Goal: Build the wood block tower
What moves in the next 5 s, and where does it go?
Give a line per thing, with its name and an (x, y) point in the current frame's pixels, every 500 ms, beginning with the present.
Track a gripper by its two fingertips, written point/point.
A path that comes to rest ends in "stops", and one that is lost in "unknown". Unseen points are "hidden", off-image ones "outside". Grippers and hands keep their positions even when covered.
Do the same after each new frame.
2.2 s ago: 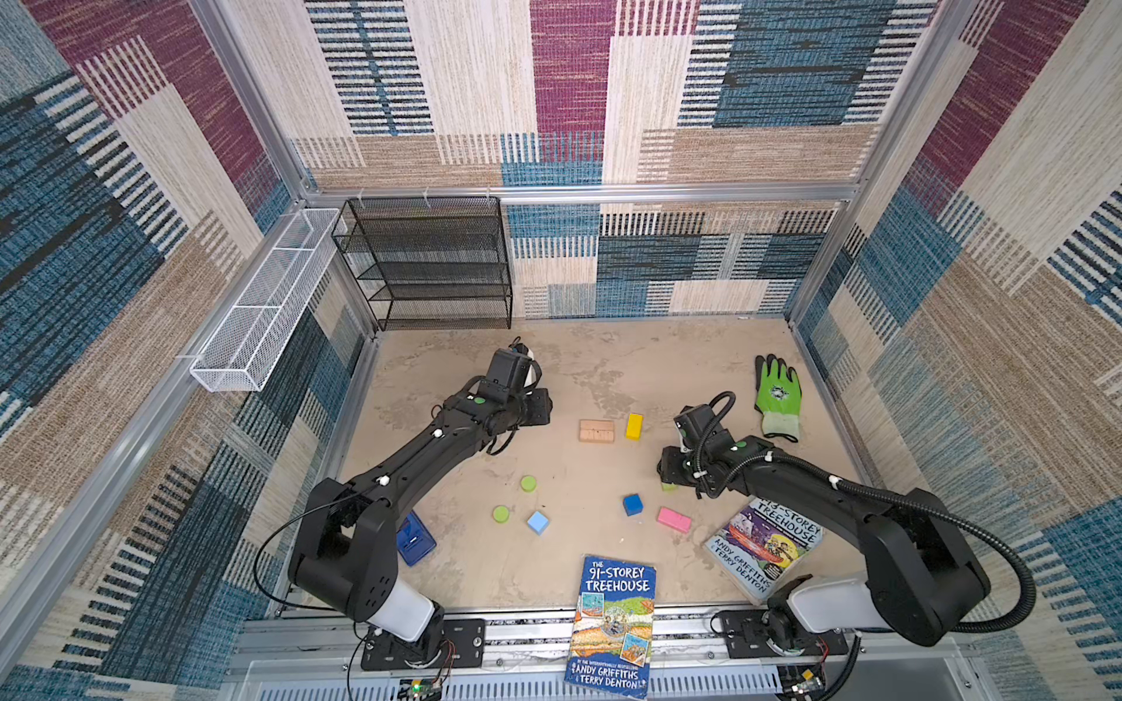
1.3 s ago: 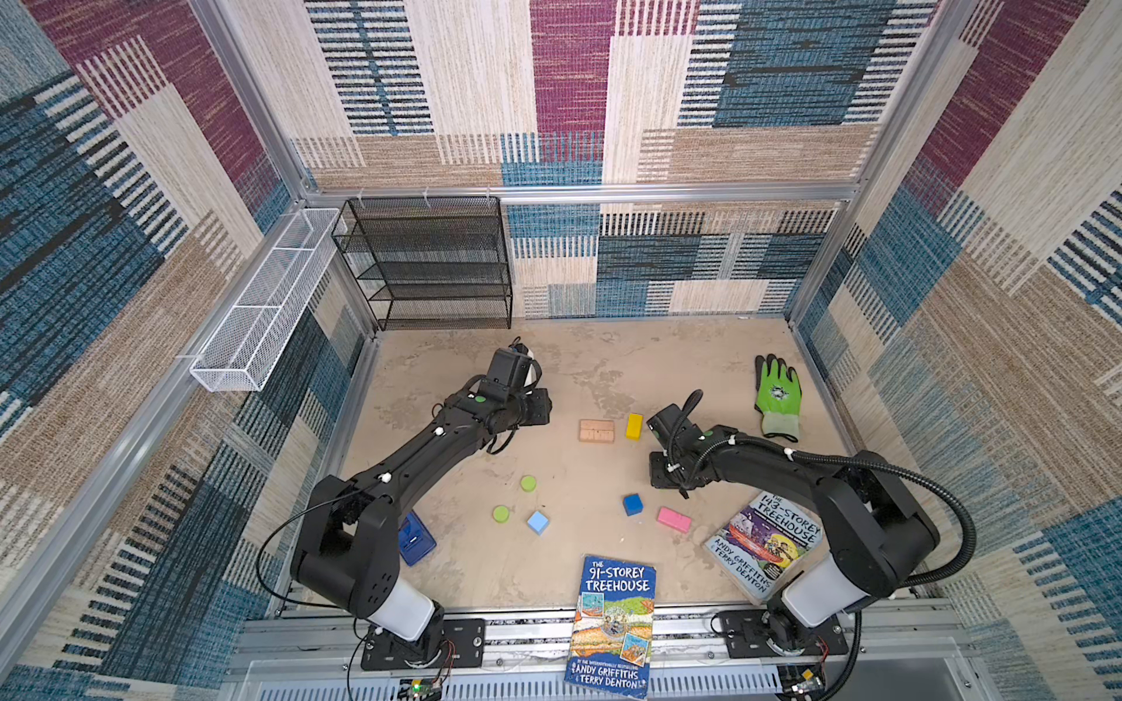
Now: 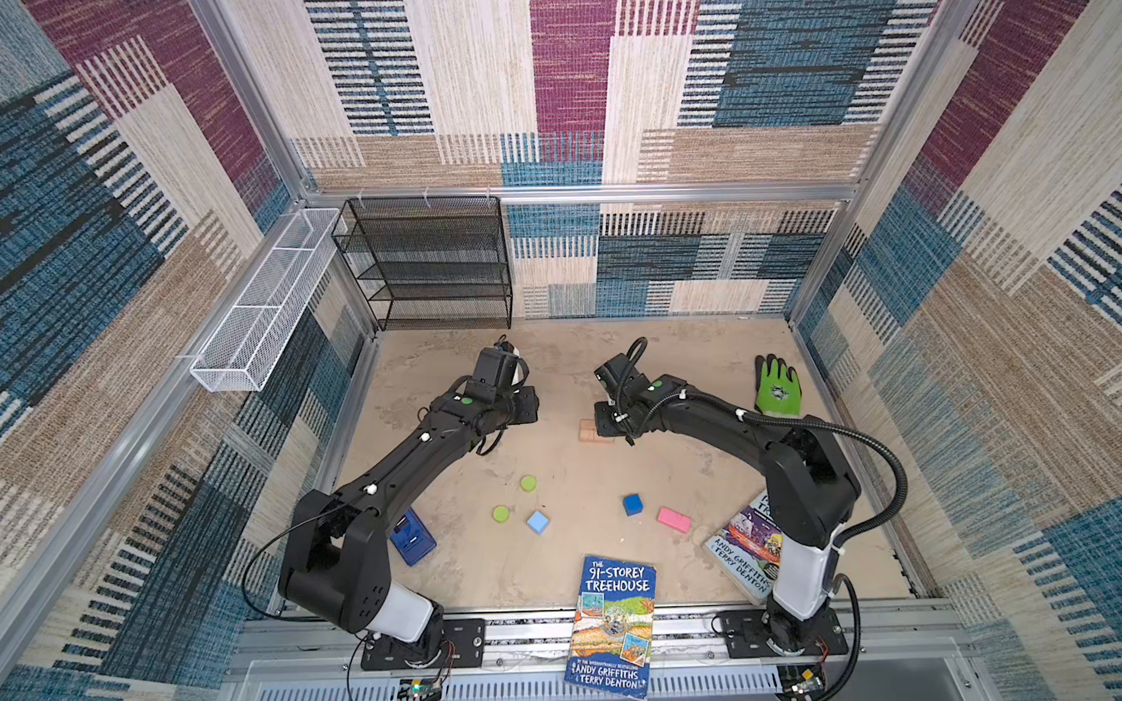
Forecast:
robot's left gripper: (519, 404)/(537, 402) (509, 407)/(527, 405) (505, 408)/(524, 406) (504, 408)/(522, 406) (503, 409)/(521, 406) (503, 409)/(521, 406) (502, 410)/(521, 407) (502, 410)/(520, 407) (502, 410)/(520, 407) (527, 414)/(539, 412) (558, 425)/(577, 424)
robot's right gripper: (601, 425)/(612, 424) (581, 430)/(593, 429) (583, 427)/(595, 427) (585, 428)/(597, 428) (584, 429)/(596, 429) (582, 430)/(597, 430) (582, 430)/(598, 431) (584, 429)/(596, 429) (583, 427)/(600, 427) (593, 418)/(614, 419) (624, 421)/(645, 424)

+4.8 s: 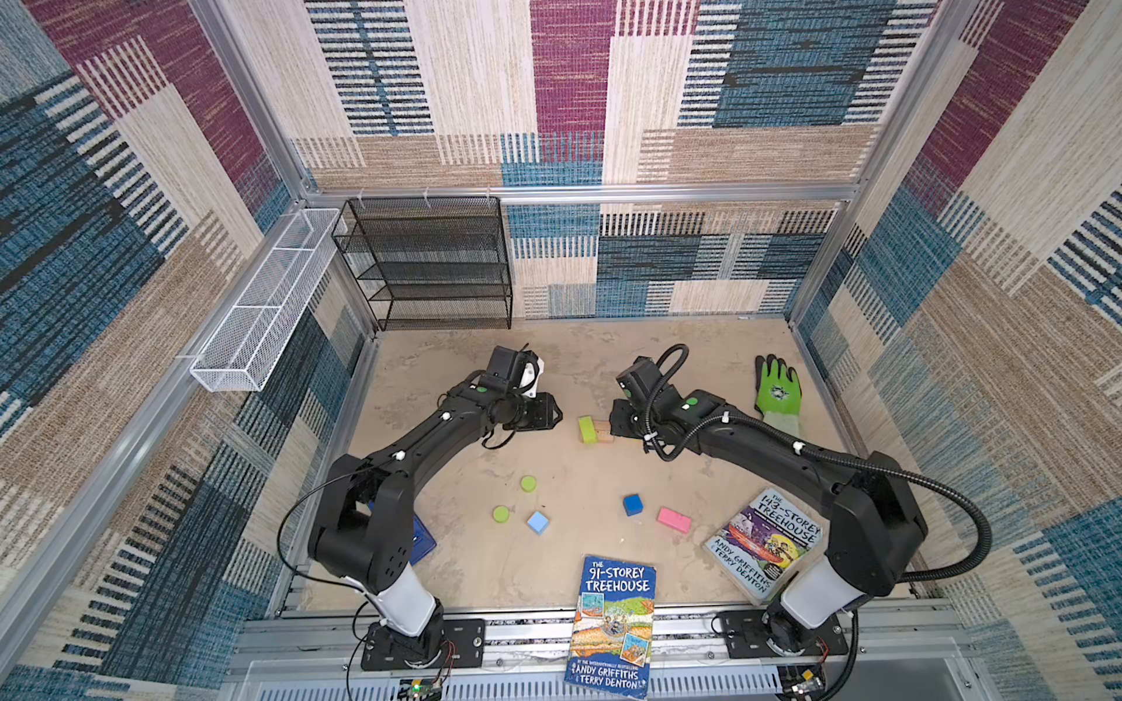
robot's left gripper: (546, 418)/(562, 417) (564, 429)/(582, 429) (571, 433)/(588, 433) (576, 430)/(590, 429) (581, 429)/(594, 428) (582, 429)/(595, 428) (584, 430)/(596, 429) (584, 429)/(598, 428) (579, 415)/(595, 414) stops
robot's right gripper: (611, 418)/(632, 421) (629, 425)/(650, 429) (631, 424)/(651, 428) (631, 423)/(652, 427) (631, 424)/(651, 428) (630, 426)/(650, 430) (629, 428)/(648, 432) (629, 429)/(649, 433) (635, 453)/(660, 456) (646, 498)/(681, 501) (650, 521)/(684, 523)

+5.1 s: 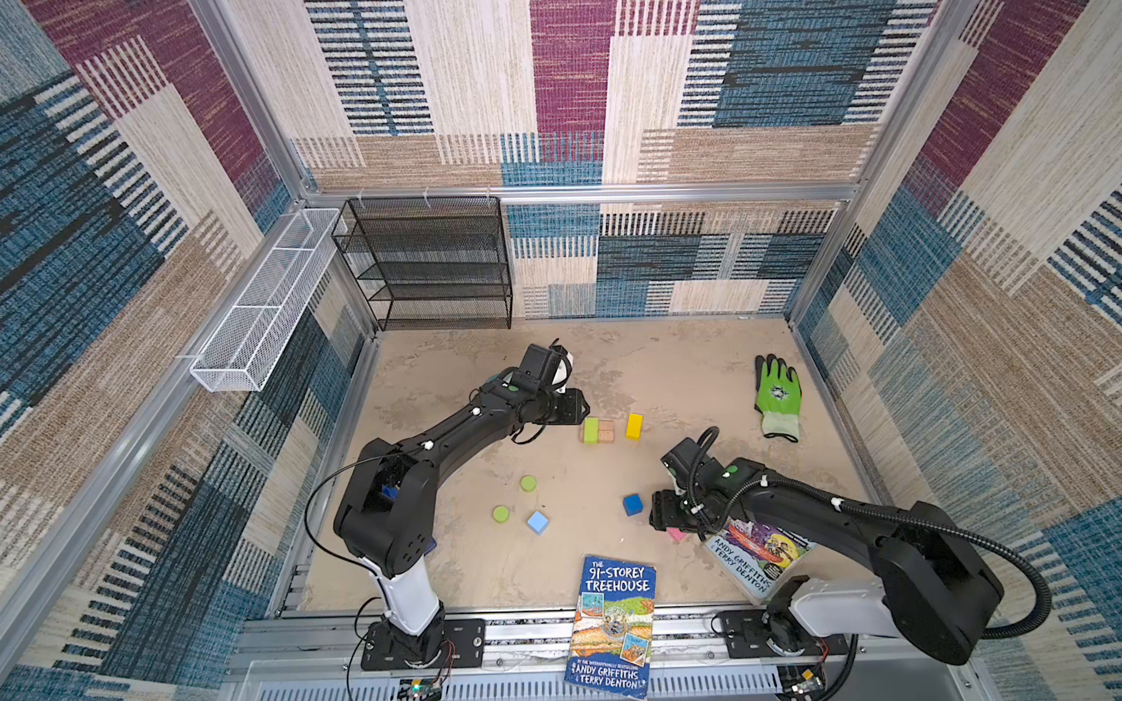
pink rectangular block: (673, 526) (668, 529) (665, 526) (661, 517) hidden hidden (607, 431) stops
robot's left gripper: (573, 411)/(590, 411) (573, 411)/(589, 411) (571, 412)/(587, 411) (567, 412)/(584, 412) (564, 412)/(580, 412) (553, 415)/(568, 413) stops
robot's right gripper: (650, 522)/(683, 525) (648, 529)/(673, 531) (655, 530)/(669, 531) (650, 512)/(664, 512) (633, 473)/(646, 472) (607, 434)/(619, 432) (600, 433)/(612, 432) (601, 430)/(613, 429) (600, 429)/(614, 429) (600, 427)/(615, 427) (600, 415)/(620, 416)

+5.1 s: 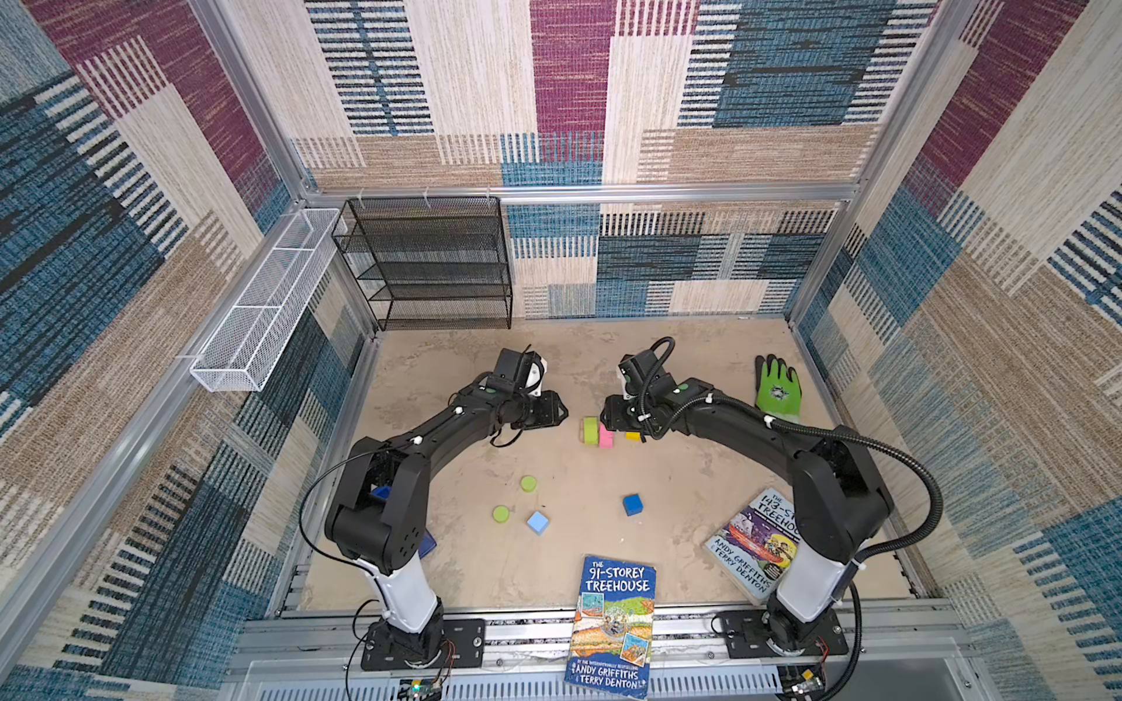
robot's left gripper: (552, 416)/(568, 414) (562, 414)/(583, 413) (572, 418)/(589, 418) (577, 419)/(592, 419) stops

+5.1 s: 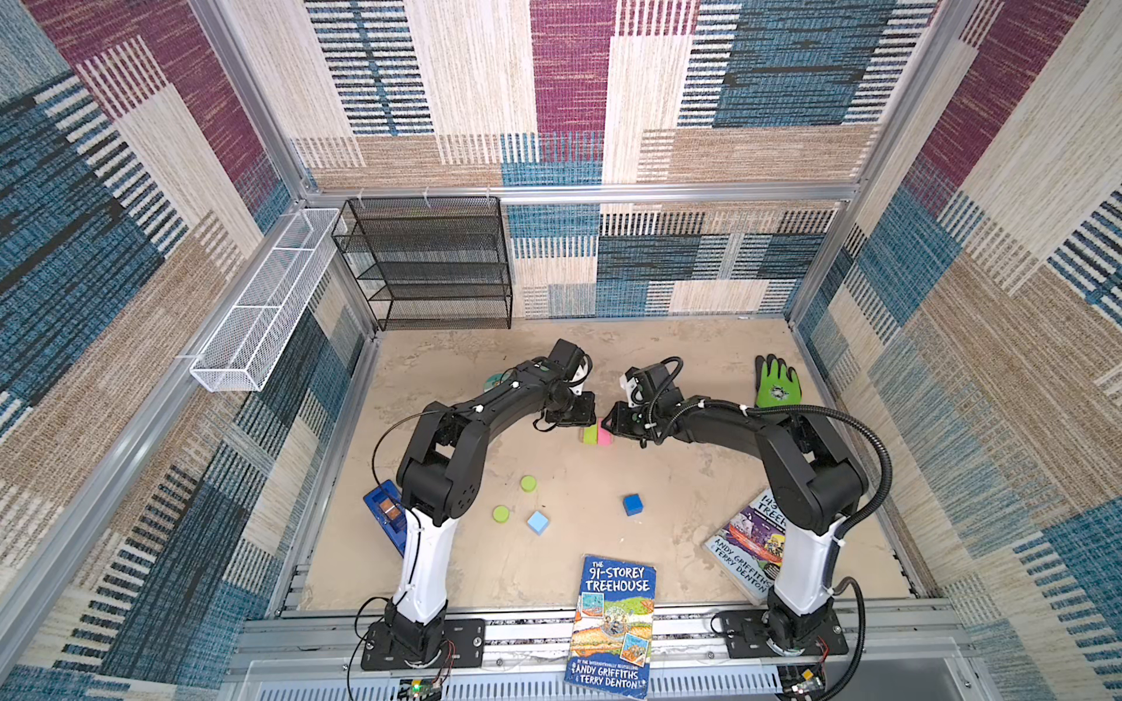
robot's left gripper: (583, 422)/(596, 422) (583, 422)/(595, 422) (584, 424)/(595, 424) (585, 423)/(595, 423) (585, 424)/(597, 423) (583, 421)/(598, 421) (582, 421)/(597, 421) (578, 415)/(593, 415) (556, 430)/(574, 433) (512, 488)/(547, 500) (510, 507)/(543, 525)
robot's right gripper: (601, 425)/(610, 427) (602, 425)/(611, 427) (603, 426)/(612, 428) (604, 426)/(612, 428) (604, 427)/(611, 428) (603, 425)/(611, 427) (603, 425)/(611, 427) (606, 416)/(620, 420) (619, 426)/(639, 431) (625, 437)/(647, 441) (629, 447)/(652, 451)

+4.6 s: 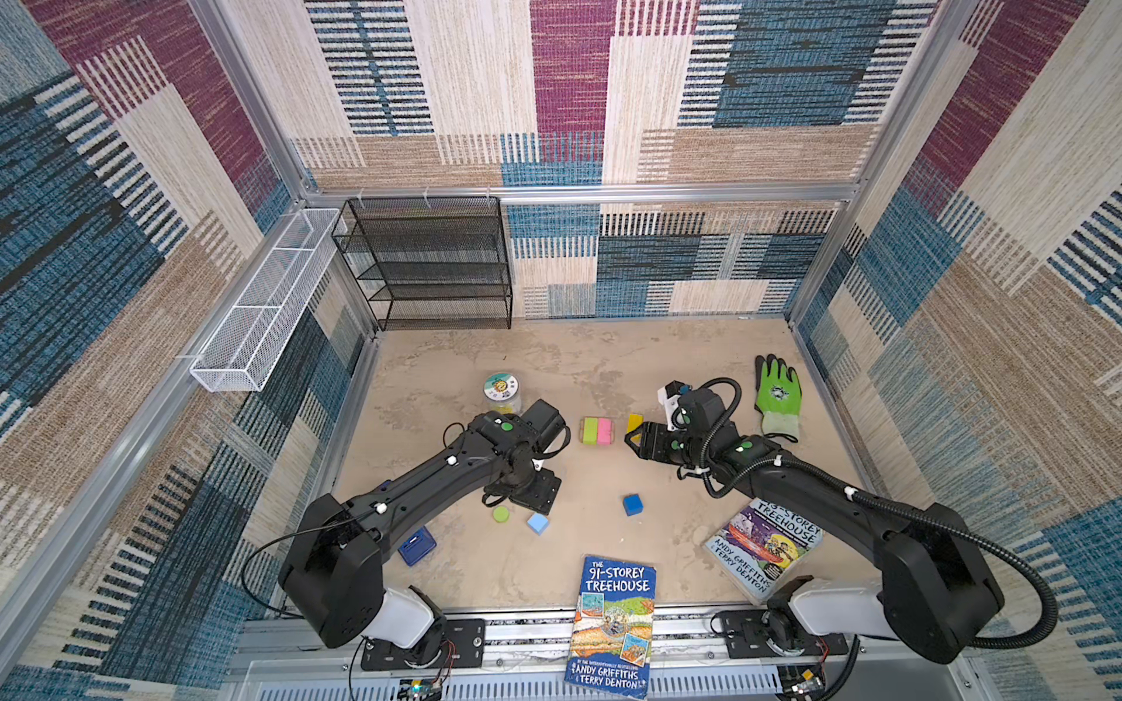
light blue cube: (538, 520) hidden hidden hidden hidden hidden (587, 422) stops
robot's left gripper: (511, 492)/(547, 505) (510, 510)/(542, 527) (521, 517)/(541, 529) (527, 523)/(540, 530) (551, 488)/(564, 494) (581, 431)/(595, 436) stops
robot's right gripper: (625, 439)/(648, 443) (630, 448)/(653, 452) (633, 448)/(656, 453) (635, 448)/(656, 453) (636, 449)/(657, 454) (638, 450)/(660, 456) (642, 450)/(664, 455) (645, 453)/(668, 459) stops

